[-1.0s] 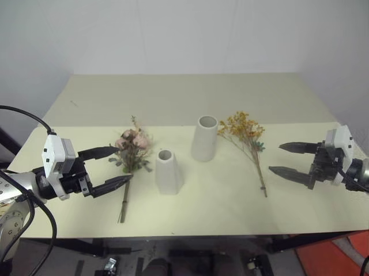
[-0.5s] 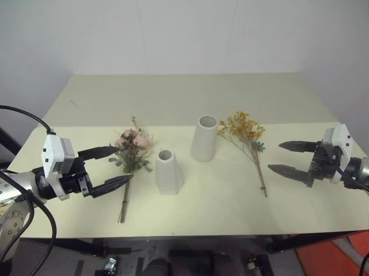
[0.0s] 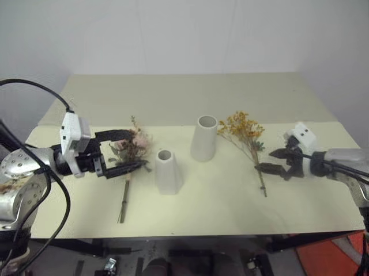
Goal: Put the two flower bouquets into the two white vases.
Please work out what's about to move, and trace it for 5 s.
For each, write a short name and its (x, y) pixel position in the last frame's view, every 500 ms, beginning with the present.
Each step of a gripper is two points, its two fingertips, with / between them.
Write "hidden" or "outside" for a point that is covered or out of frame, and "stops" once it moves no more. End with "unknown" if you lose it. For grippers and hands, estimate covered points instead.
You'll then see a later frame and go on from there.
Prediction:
yellow flower bouquet: (247, 143) (247, 143) (245, 144) (254, 83) (247, 44) (223, 32) (200, 63) (193, 92) (194, 103) stops
left gripper: (135, 134)/(148, 162) (145, 124)/(155, 151) (138, 125)/(150, 152) (131, 118)/(145, 144) (127, 117)/(141, 143) (125, 119)/(140, 144) (126, 119)/(140, 144) (125, 120)/(139, 145) (123, 124)/(137, 148) (113, 150)/(129, 166) (122, 172)/(141, 184)
right gripper: (269, 154)/(254, 167) (264, 164)/(248, 174) (260, 164)/(256, 167) (257, 118)/(255, 120) (239, 89)/(237, 91) (212, 80)/(210, 82) (201, 95)/(196, 98) (210, 109)/(200, 116) (231, 121)/(216, 136) (235, 123)/(229, 148) (232, 126)/(228, 152)

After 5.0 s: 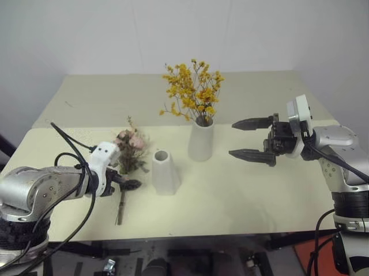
pink rose bouquet: (127, 160) (130, 159) (128, 153) (117, 60) (134, 34) (150, 36) (161, 57) (164, 70) (165, 80) (165, 88) (165, 95)
left gripper: (122, 172)/(141, 184) (128, 179)/(134, 183) (121, 172)/(124, 175) (121, 104)/(125, 106) (145, 84)/(148, 87) (162, 85)/(165, 89) (169, 103)/(172, 107) (171, 117)/(174, 120) (171, 127)/(174, 131) (166, 136)/(172, 143) (152, 145)/(162, 159)
right gripper: (232, 126)/(228, 152) (232, 126)/(228, 152) (231, 127)/(229, 154) (232, 131)/(232, 159) (232, 133)/(233, 162) (232, 132)/(233, 161) stops

